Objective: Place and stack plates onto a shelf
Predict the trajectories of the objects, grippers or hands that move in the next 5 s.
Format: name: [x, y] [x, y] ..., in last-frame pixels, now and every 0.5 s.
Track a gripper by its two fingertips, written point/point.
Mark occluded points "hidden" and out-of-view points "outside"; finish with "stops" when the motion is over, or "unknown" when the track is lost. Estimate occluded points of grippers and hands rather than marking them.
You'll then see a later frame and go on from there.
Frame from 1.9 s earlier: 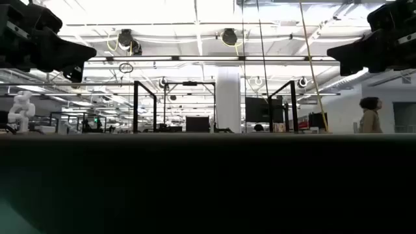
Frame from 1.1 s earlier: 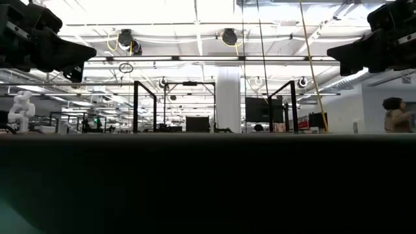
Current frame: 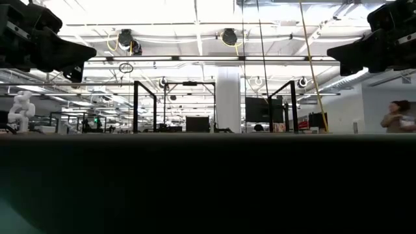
robot's left gripper: [93, 52]/[93, 52] [93, 52]/[93, 52] [93, 52]/[93, 52] [93, 52]/[93, 52] [93, 52]/[93, 52] [93, 52]/[93, 52] [93, 52]/[93, 52] [94, 53]/[94, 53] [97, 31]/[97, 30] [113, 6]/[113, 6] [127, 30]/[126, 29]
robot's right gripper: [330, 58]/[330, 58] [330, 58]/[330, 58] [330, 56]/[330, 56] [330, 36]/[330, 36] outside outside [286, 0]/[286, 0] [291, 39]/[291, 39] [292, 69]/[292, 69] [308, 104]/[308, 104] [317, 111]/[316, 111]

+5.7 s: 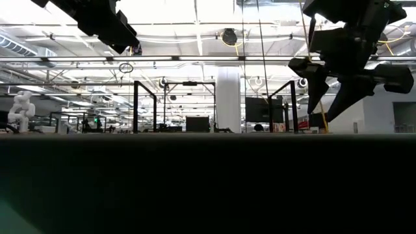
dark green plate: hidden hidden hidden hidden [257, 117] [229, 66] [221, 34] [221, 49] [225, 84] [235, 112] [243, 121]
robot's left gripper: [137, 43]/[136, 43] [142, 33]/[142, 32] stops
robot's right gripper: [328, 116]/[312, 111] [330, 136]/[314, 131] [324, 147]/[319, 145] [312, 130]/[312, 130] [306, 120]/[306, 120] [269, 79]/[269, 79] [247, 47]/[247, 47] [246, 51]/[246, 51] [250, 94]/[250, 94] [260, 111]/[260, 111] [273, 119]/[273, 119]

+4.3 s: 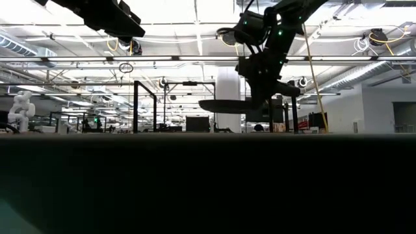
dark green plate: [231, 107] [240, 119] [247, 123] [251, 126] stops
robot's left gripper: [143, 34]/[142, 33] [143, 34]/[142, 34] [143, 34]/[142, 34] [143, 34]/[143, 34] [147, 38]/[146, 37] [140, 58]/[139, 57] [93, 100]/[95, 97] [70, 127]/[64, 129] [54, 150]/[47, 156] [56, 154]/[55, 154] [61, 124]/[61, 124]
robot's right gripper: [257, 106]/[257, 106] [268, 116]/[268, 116] [277, 122]/[277, 122] [277, 123]/[275, 122] [274, 99]/[269, 95] [274, 73]/[268, 73] [302, 108]/[294, 108] [308, 98]/[298, 98] [306, 95]/[296, 95] stops

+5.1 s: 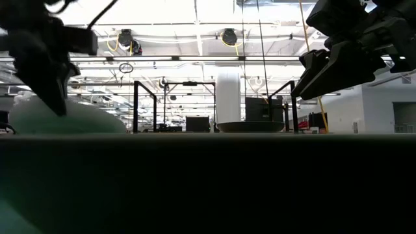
light green plate: [68, 125] [87, 93] [144, 59] [174, 40] [192, 49] [190, 76] [183, 98] [179, 114] [179, 122] stops
robot's left gripper: [62, 115]/[61, 115] [73, 77]/[73, 77] [122, 44]/[121, 44] [158, 26]/[158, 26] [184, 39]/[184, 39] [185, 75]/[185, 75] [182, 99]/[182, 99] [179, 112]/[179, 112] [183, 124]/[183, 124] [182, 124]/[182, 125] [186, 122]/[186, 123]

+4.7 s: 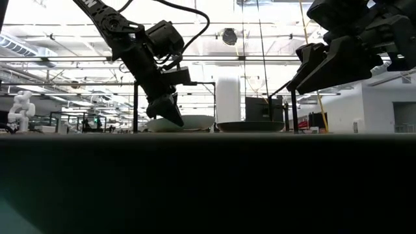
robot's left gripper: [182, 124]/[182, 125] [186, 121]/[186, 122] [189, 120]/[189, 121] [188, 120]/[188, 122] [189, 117]/[190, 120] [194, 95]/[195, 97] [196, 86]/[196, 88] [190, 90]/[190, 91] [187, 92]/[186, 92] stops
robot's right gripper: [303, 90]/[292, 89] [303, 90]/[292, 89] [303, 90]/[292, 89] [303, 90]/[292, 89] [303, 90]/[292, 89] [303, 82]/[293, 83] [322, 72]/[314, 75] [355, 90]/[347, 91] [381, 119]/[372, 116] [397, 138]/[384, 132] [396, 144]/[393, 143]

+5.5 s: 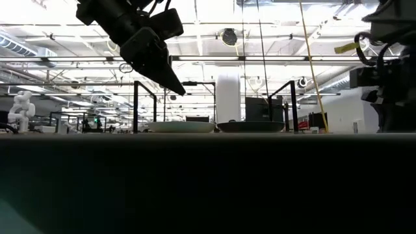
purple plate: hidden [351, 135] [327, 115] [300, 93] [264, 67] [246, 64] [239, 68] [239, 76] [243, 91] [246, 108] [249, 113]
robot's right gripper: [386, 138]/[385, 137] [365, 114]/[365, 114] [348, 94]/[348, 94] [323, 74]/[322, 74] [284, 56]/[284, 56] [261, 58]/[261, 58] [250, 64]/[250, 64] [249, 70]/[249, 70] [249, 90]/[249, 90] [254, 104]/[254, 104] [259, 108]/[259, 108]

